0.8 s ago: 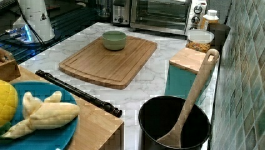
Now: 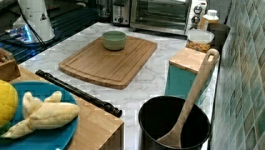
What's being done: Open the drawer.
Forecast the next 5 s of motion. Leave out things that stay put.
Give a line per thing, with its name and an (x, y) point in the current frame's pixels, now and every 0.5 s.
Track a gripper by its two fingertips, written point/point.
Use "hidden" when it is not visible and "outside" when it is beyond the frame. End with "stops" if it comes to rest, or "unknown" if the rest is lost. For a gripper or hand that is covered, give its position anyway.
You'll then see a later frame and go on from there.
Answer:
black robot gripper: outside outside (101, 48)/(122, 44) (80, 62)/(107, 56) (68, 72)/(98, 65) (71, 76)/(99, 68) (75, 79)/(100, 72) (77, 82)/(101, 74) (77, 83)/(101, 74) (80, 84)/(104, 76) (91, 81)/(115, 73)

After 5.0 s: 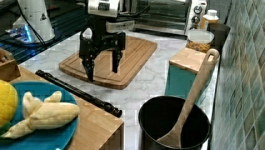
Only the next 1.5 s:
black robot gripper: (91, 81)/(115, 73) (106, 70)/(125, 61) (121, 58)/(136, 49) (133, 49)/(145, 40)

